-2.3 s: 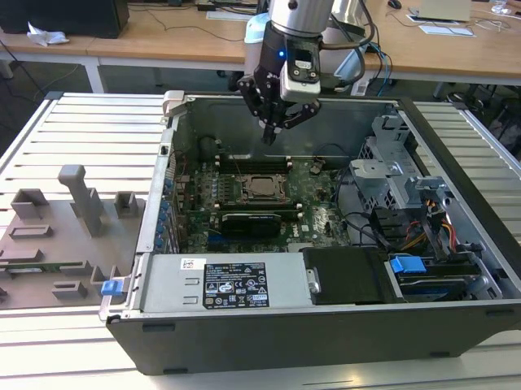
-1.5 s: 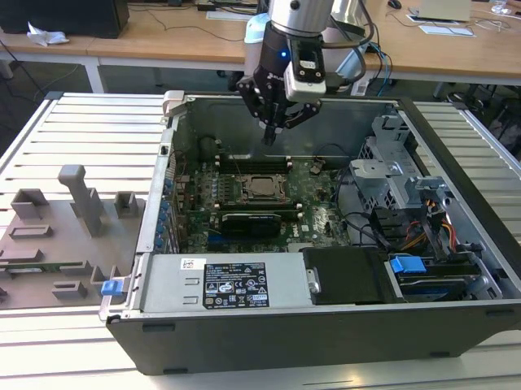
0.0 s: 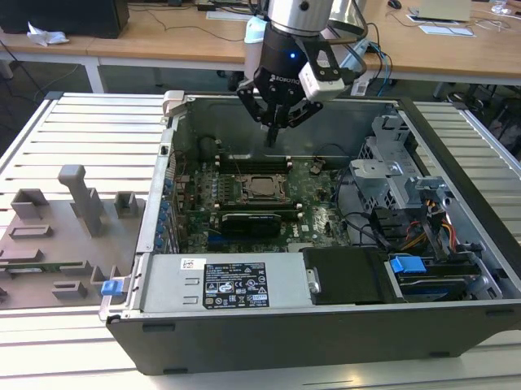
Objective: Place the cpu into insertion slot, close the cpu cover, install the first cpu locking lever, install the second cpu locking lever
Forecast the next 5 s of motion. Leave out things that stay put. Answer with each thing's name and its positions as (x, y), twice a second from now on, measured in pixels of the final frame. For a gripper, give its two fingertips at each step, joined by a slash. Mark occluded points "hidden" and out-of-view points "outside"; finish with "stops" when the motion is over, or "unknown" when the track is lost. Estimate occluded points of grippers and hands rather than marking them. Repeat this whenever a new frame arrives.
gripper: (270, 145)/(269, 145) (270, 146)/(270, 146) (270, 142)/(269, 142) (279, 143)/(279, 143) (280, 143)/(280, 143) (274, 143)/(274, 143) (264, 143)/(264, 143) (251, 143)/(251, 143) (242, 144)/(241, 144) (237, 145)/(237, 145) (235, 146)/(235, 146)

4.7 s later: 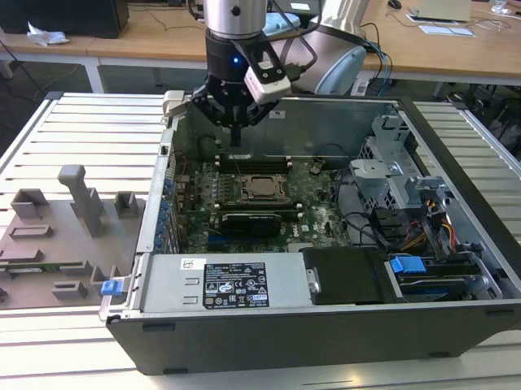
gripper: (236, 145)/(236, 145) (235, 146)/(235, 146) (235, 147)/(234, 147) (234, 149)/(234, 149) (234, 150)/(234, 150) (234, 153)/(234, 153) (234, 158)/(233, 158) (228, 159)/(227, 159) (224, 158)/(224, 158) (224, 155)/(223, 155) (223, 153)/(223, 153)

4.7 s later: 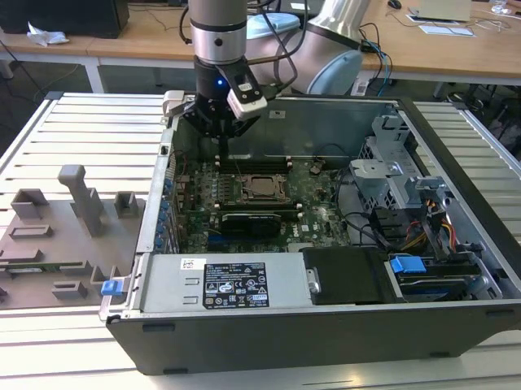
metal CPU locking lever: (235, 162) (237, 161) (241, 160) (245, 161) (253, 164) (259, 167) stops
gripper: (224, 154)/(223, 154) (225, 153)/(225, 153) (233, 153)/(232, 153) (241, 153)/(241, 153) (249, 153)/(249, 153) (258, 153)/(258, 153) (259, 153)/(258, 153) (259, 155)/(258, 155) stops

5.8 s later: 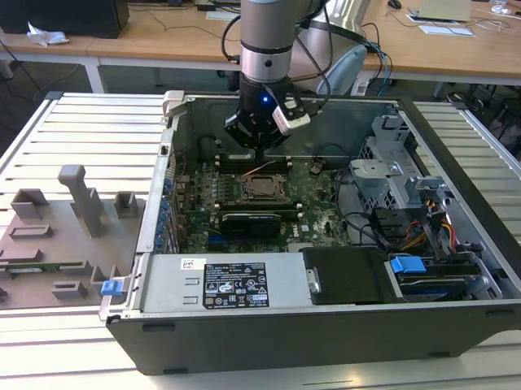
gripper: (258, 163)/(258, 163) (256, 164)/(255, 164) (253, 166)/(252, 166) (252, 168)/(252, 168) (252, 167)/(252, 167) (252, 167)/(252, 167) (256, 168)/(255, 168) (258, 169)/(258, 169) (262, 171)/(261, 171) (265, 172)/(265, 172) (267, 174)/(267, 174)

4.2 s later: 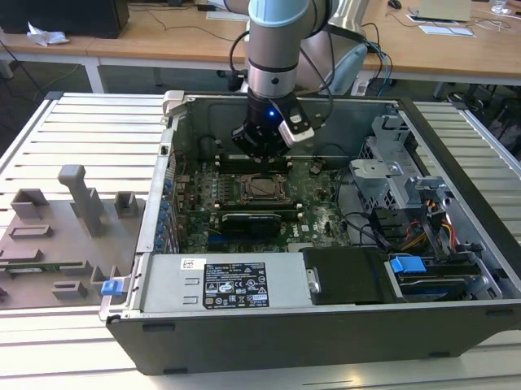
gripper: (263, 171)/(263, 171) (266, 173)/(266, 173) (267, 174)/(267, 174) (268, 174)/(267, 174) (268, 173)/(268, 173) (269, 178)/(268, 178) (270, 184)/(269, 184) (270, 188)/(270, 188) (270, 189)/(270, 189) (271, 183)/(271, 183) (272, 176)/(272, 176)

